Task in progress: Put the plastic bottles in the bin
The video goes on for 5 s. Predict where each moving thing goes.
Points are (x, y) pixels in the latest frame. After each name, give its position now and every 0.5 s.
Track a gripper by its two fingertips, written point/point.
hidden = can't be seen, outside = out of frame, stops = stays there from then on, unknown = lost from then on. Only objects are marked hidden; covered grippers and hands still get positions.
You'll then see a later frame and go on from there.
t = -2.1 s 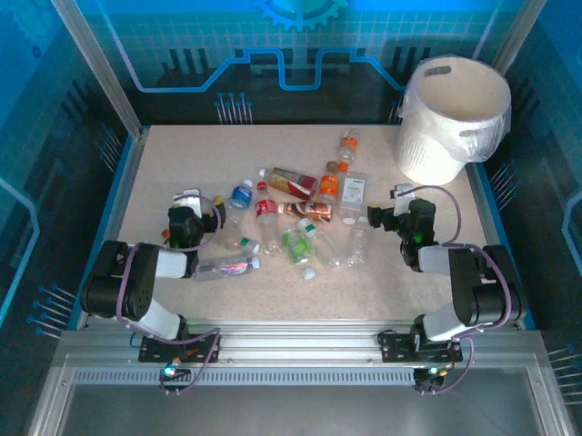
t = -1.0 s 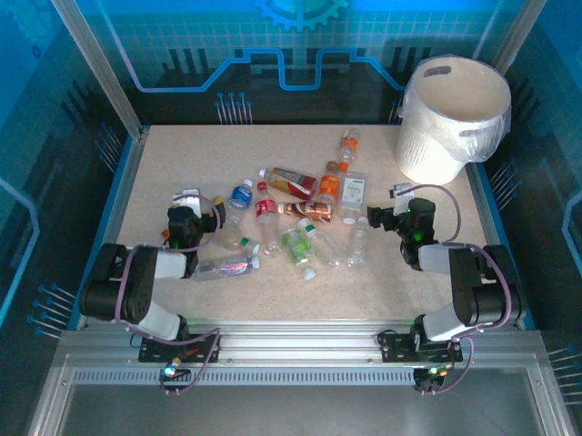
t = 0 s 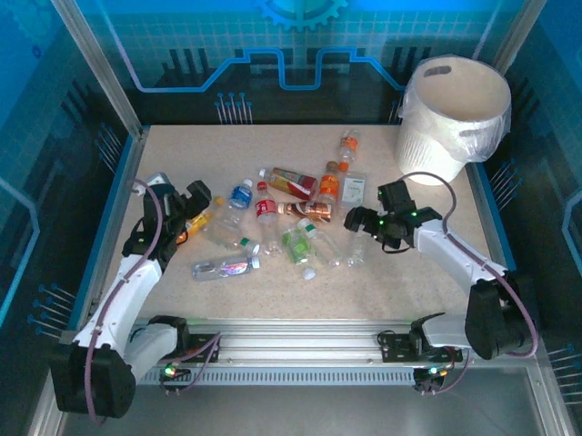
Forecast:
small clear bottle: (359, 243) (360, 243) (366, 245) (384, 194) (403, 142) (422, 91) (440, 82) (457, 73) hidden hidden hidden
robot's left gripper: (173, 206)/(199, 188) (180, 211)/(205, 193) (197, 219)/(221, 201) (217, 210)/(242, 196) (233, 201)/(256, 187) (229, 202)/(253, 188) (224, 207)/(249, 192) (220, 210)/(246, 195) (220, 215)/(246, 200) (220, 216)/(246, 201) (207, 222)/(232, 204)
robot's right gripper: (351, 224)/(379, 235) (345, 246)/(373, 253) (354, 254)/(374, 258) (362, 252)/(380, 256) (369, 209)/(386, 216) (398, 108)/(412, 118) (432, 82)/(442, 96) (432, 78)/(444, 92) (419, 77)/(435, 91) (414, 83)/(432, 98) (418, 74)/(440, 92)

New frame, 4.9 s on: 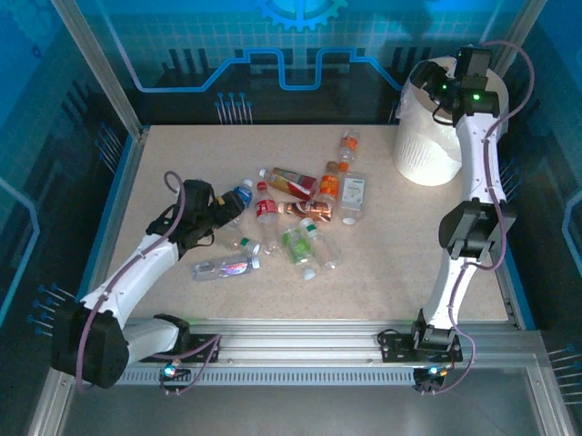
clear bottle with purple label: (225, 267) (225, 267) (225, 267) (226, 265) (226, 266) (233, 242) (280, 197) (302, 193) (308, 191) (314, 185) (354, 164)
robot's left gripper: (210, 220)/(236, 203) (189, 239)/(212, 216) (192, 293)/(208, 262) (206, 278)/(213, 253) (208, 270)/(214, 253) (215, 236)/(224, 225) (268, 181)/(276, 177) (300, 172)/(308, 173) (302, 169)/(310, 170) (295, 167)/(312, 169) (275, 168)/(298, 168)
robot's right gripper: (417, 76)/(438, 93) (412, 72)/(443, 89) (387, 140)/(418, 144) (380, 175)/(409, 172) (359, 181)/(386, 170) (345, 184)/(371, 169) (329, 191)/(352, 171) (301, 200)/(317, 179) (296, 209)/(305, 196) (303, 201)/(312, 192) (339, 174)/(351, 171)

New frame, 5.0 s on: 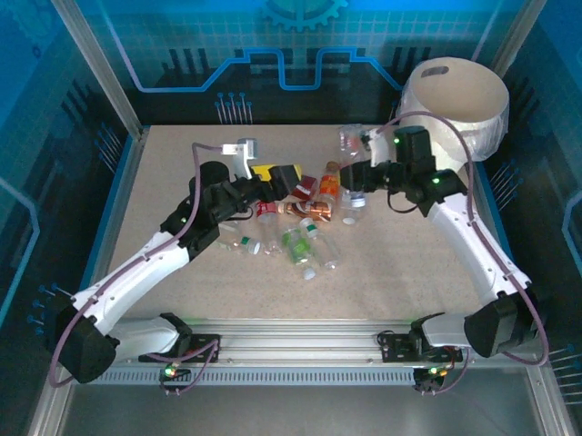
clear bottle with purple label: (354, 164) (403, 112) (444, 86) (463, 76) hidden hidden hidden hidden hidden hidden hidden
robot's left gripper: (275, 168)/(299, 168) (248, 188)/(275, 183) (230, 198)/(258, 189) (214, 202)/(241, 189) (210, 206)/(236, 191) (203, 214)/(228, 196) (197, 220)/(221, 200) (198, 225)/(221, 204) (202, 231)/(223, 208) stops
robot's right gripper: (339, 175)/(350, 172) (385, 119)/(397, 122) (433, 79)/(444, 86) (448, 76)/(459, 87) (448, 73)/(465, 86) (441, 78)/(462, 92) (439, 72)/(464, 86) (420, 87)/(455, 98) (373, 161)/(405, 168) (341, 189)/(372, 192) (339, 195)/(369, 198)

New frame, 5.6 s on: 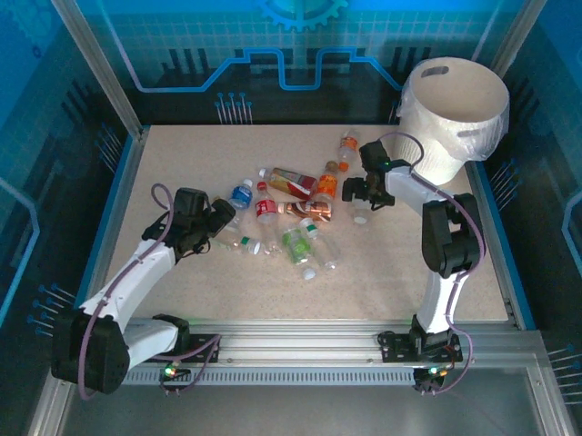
square clear bottle with white label: (361, 196) (364, 193) (366, 193) (366, 191) (374, 183) (393, 134) (432, 86) (447, 80) (460, 79) (469, 85) (467, 94)
robot's right gripper: (350, 197)/(379, 200) (350, 194)/(379, 195) (351, 191)/(379, 191) (353, 190)/(378, 189) (361, 180)/(384, 179) (383, 129)/(407, 134) (429, 80)/(445, 96) (447, 72)/(454, 92) (462, 72)/(464, 95) (474, 72)/(476, 103) (473, 70)/(477, 105)

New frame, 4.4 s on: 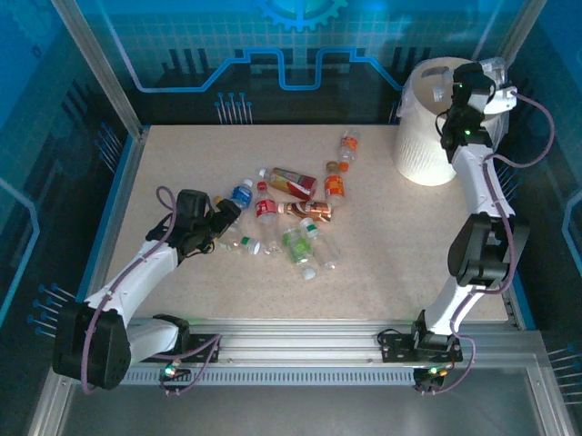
square clear bottle with white label: (470, 83) (467, 94) hidden hidden hidden hidden hidden hidden hidden hidden hidden
bottle with yellow label and cap: (193, 220) (193, 220) (193, 220) (193, 220) (193, 220) (193, 221) (195, 225) (197, 229) (191, 188) (217, 165) (274, 170)
robot's left gripper: (215, 235)/(235, 213) (214, 235)/(235, 213) (213, 236)/(233, 213) (199, 238)/(221, 214) (172, 244)/(187, 214) (182, 247)/(179, 215) (186, 250)/(179, 226) (188, 247)/(184, 230) (177, 206)/(176, 190) (188, 156)/(195, 146) (261, 147)/(272, 148)
robot's right gripper: (472, 71)/(474, 100) (475, 70)/(478, 105) (462, 69)/(472, 103) (440, 52)/(460, 80) (414, 80)/(445, 93) (381, 123)/(412, 124) (376, 142)/(408, 140) (373, 164)/(404, 163) (374, 165)/(405, 165) (367, 167)/(397, 166) (337, 186)/(361, 172)

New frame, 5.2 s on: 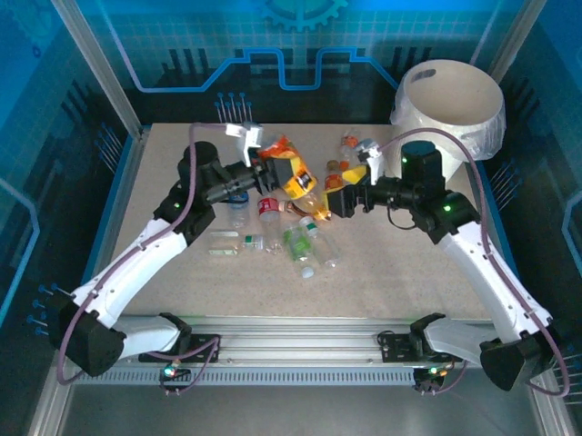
bottle with yellow label and cap: (295, 175) (311, 188) (334, 172) (357, 154) (380, 136) (435, 67) (443, 66) (434, 76) (414, 84) hidden hidden
robot's left gripper: (288, 153)/(298, 159) (312, 165)/(318, 175) (314, 165)/(319, 175) (294, 152)/(315, 170) (247, 163)/(278, 173) (222, 187)/(255, 189) (212, 195)/(243, 192) (209, 196)/(241, 192) (210, 198)/(242, 193) (209, 198)/(240, 193) (207, 205)/(237, 195)
robot's right gripper: (324, 194)/(343, 177) (307, 204)/(316, 183) (305, 203)/(309, 192) (312, 188)/(320, 179) (366, 142)/(380, 139) (423, 68)/(438, 72) (432, 66)/(448, 73) (418, 81)/(438, 87) (401, 87)/(424, 92) (397, 88)/(424, 94) (392, 90)/(425, 96)

